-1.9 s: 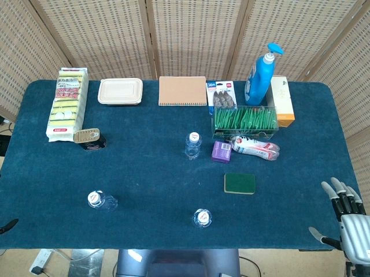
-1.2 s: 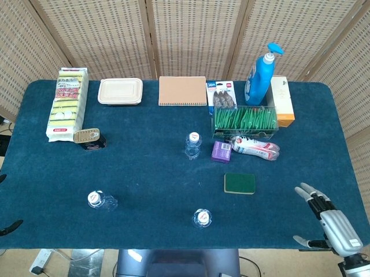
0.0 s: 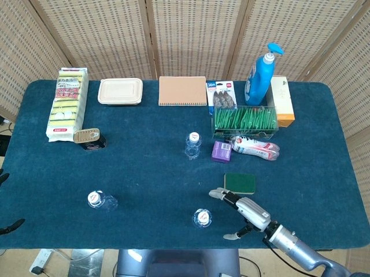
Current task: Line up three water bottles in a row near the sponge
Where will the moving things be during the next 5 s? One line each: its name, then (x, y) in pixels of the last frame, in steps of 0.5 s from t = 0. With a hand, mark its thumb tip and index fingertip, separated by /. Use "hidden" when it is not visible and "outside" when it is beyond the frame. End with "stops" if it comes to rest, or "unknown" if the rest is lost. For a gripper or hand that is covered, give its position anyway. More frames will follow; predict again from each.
clear water bottle with white cap: (202, 218) (203, 224) (203, 219) (202, 194) (205, 181) (210, 181) stops
left robot hand: (25, 219)/(9, 174) (21, 219)/(4, 173) (20, 220)/(3, 174) (19, 221)/(2, 175) (17, 221)/(0, 175) (16, 221)/(0, 175) (17, 220)/(0, 174) (22, 214)/(7, 167) (36, 209)/(29, 161) (51, 214)/(50, 168) (71, 216)/(73, 172)
right robot hand: (224, 237)/(209, 194) (205, 235)/(195, 211) (204, 230)/(197, 209) (201, 204)/(198, 185) (203, 191)/(201, 172) (207, 191)/(205, 153) (232, 197)/(231, 151) (265, 213)/(267, 166) (287, 232)/(293, 185) (288, 231)/(294, 185) (290, 230)/(296, 184)

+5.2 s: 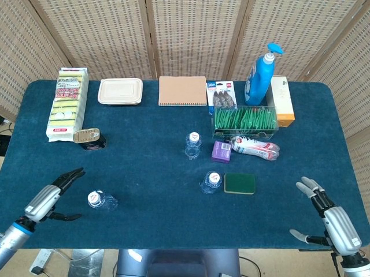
clear water bottle with white cap: (102, 201) (105, 196) (109, 193) (135, 183) (170, 181) (177, 183) stops
left robot hand: (81, 215)/(85, 173) (102, 207)/(108, 176) (110, 202)/(115, 183) (135, 193)/(142, 173) (170, 191)/(176, 171) (176, 192)/(183, 174) (174, 195)/(183, 168) (163, 191)/(168, 154) (163, 178)/(165, 138) (174, 163)/(175, 122) (187, 161)/(188, 122)
right robot hand: (290, 230)/(297, 184) (292, 230)/(299, 183) (293, 230)/(301, 182) (293, 230)/(301, 182) (296, 228)/(305, 181) (297, 228)/(306, 181) (296, 229)/(306, 181) (296, 230)/(305, 182) (294, 231)/(302, 183) (291, 232)/(297, 184) (291, 231)/(297, 183)

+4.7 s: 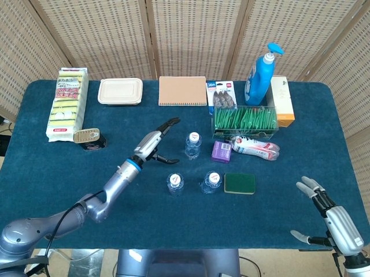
clear water bottle with white cap: (193, 145) (193, 145) (192, 145) (177, 140) (145, 158) (138, 177) (144, 183) (148, 185) stops
left robot hand: (179, 160)/(180, 120) (193, 161)/(194, 123) (192, 150)/(195, 129) (177, 143)/(180, 125) (143, 164)/(149, 145) (134, 183)/(141, 165) (140, 189)/(147, 171) (145, 191)/(153, 173) (148, 194)/(156, 174) (143, 197)/(150, 162) (120, 195)/(123, 153)
right robot hand: (291, 231)/(297, 184) (291, 230)/(298, 183) (293, 231)/(300, 183) (292, 233)/(297, 185) (287, 237)/(291, 190) (284, 242)/(287, 194) (286, 240)/(288, 192) (288, 238)/(291, 191) (291, 235)/(297, 188) stops

